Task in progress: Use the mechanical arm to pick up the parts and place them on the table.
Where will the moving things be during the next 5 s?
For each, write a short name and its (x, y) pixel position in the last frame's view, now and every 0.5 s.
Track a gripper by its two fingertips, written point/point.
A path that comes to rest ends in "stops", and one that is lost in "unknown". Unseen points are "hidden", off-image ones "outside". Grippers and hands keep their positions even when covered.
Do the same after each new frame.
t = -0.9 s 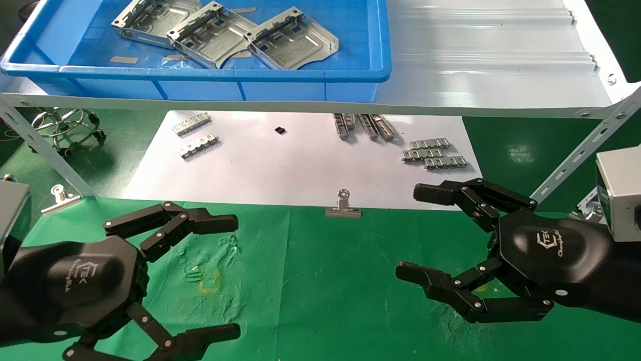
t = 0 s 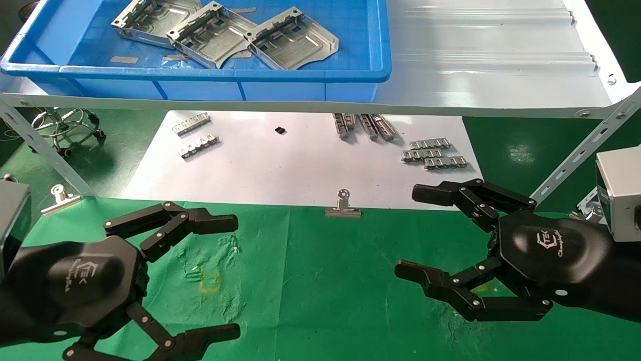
robot's left gripper: (220, 329)/(221, 242) (244, 236)/(232, 171) (233, 91)/(206, 54) (204, 30)/(171, 9) (167, 3)/outside (153, 4)/outside (153, 8)/outside (152, 16)/(119, 7) (143, 18)/(126, 13) (133, 10)/(127, 8) outside
robot's right gripper: (373, 266)/(387, 193) (368, 257)/(380, 198) (364, 238)/(370, 210) (364, 227)/(366, 220) stops

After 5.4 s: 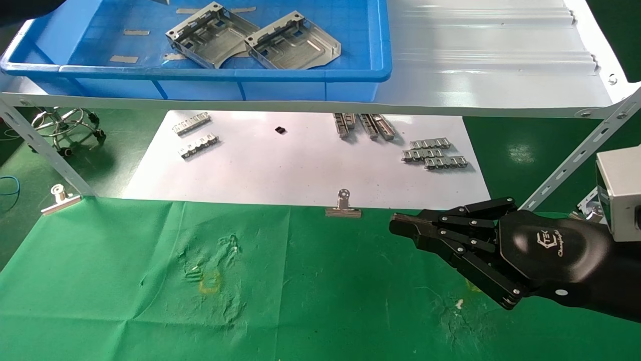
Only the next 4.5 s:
stamped metal bracket plate: hidden (205, 41) (214, 149) (206, 209) (198, 268) (203, 280) stops
robot's left gripper: outside (175, 21)/(171, 15) (191, 133)/(189, 124) (189, 238)/(189, 230) (188, 261)/(189, 254) (197, 264)/(197, 257) (201, 261)/(201, 254) (205, 255)/(205, 238) (214, 259)/(211, 222) (219, 264)/(214, 212)

